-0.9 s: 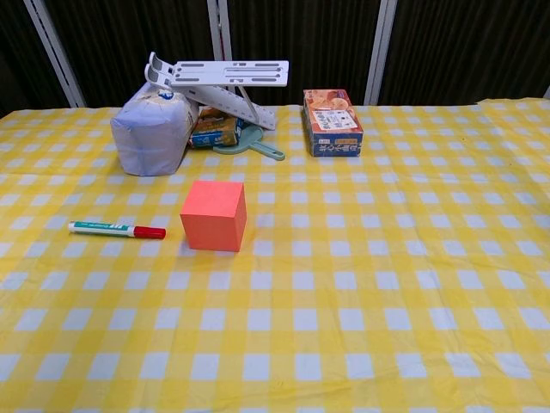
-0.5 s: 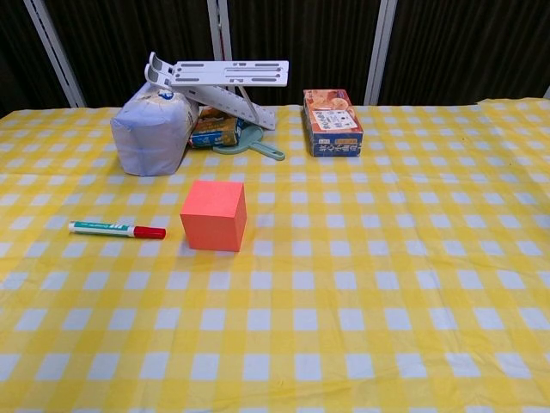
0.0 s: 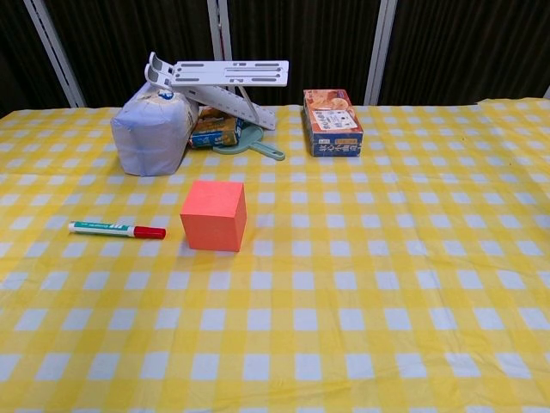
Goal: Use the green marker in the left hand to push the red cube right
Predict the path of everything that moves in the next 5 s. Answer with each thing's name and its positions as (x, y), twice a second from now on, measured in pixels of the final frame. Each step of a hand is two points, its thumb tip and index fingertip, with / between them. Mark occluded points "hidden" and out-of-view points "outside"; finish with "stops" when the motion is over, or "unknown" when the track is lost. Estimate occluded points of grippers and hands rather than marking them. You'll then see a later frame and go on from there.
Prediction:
green marker with red cap: (117, 230) (117, 230) (117, 230) (118, 228) (111, 222) (112, 215) (164, 220) (203, 232) (219, 230) (258, 232) (256, 230)
red cube: (214, 215) (214, 215) (214, 215) (214, 215) (214, 215) (214, 215) (242, 220) (272, 226) (289, 229) (335, 234) (339, 235)
robot hand: outside (54, 217)/(63, 190) (77, 228)/(85, 203) (95, 235)/(101, 216) (90, 229)/(95, 216) (92, 221)/(96, 209) (143, 226)/(147, 214) (180, 237)/(183, 225) (194, 234)/(196, 222) (232, 236)/(235, 224) (230, 233)/(233, 221)

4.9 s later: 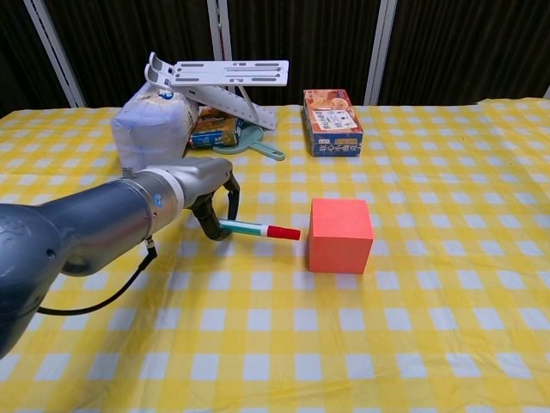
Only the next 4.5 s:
green marker with red cap: (253, 229) (264, 232) (313, 238) (351, 244) (348, 236) (284, 199) (138, 189) (111, 211) (115, 234) (115, 234)
red cube: (339, 235) (339, 235) (393, 241) (433, 247) (446, 250) stops
robot hand: (229, 232)/(231, 220) (236, 235)/(239, 223) (285, 241)/(289, 228) (323, 248)/(326, 234) (321, 241)/(324, 227) (258, 205)/(262, 191) (115, 196)/(118, 183) (72, 202)/(84, 168) (59, 208)/(80, 154) outside

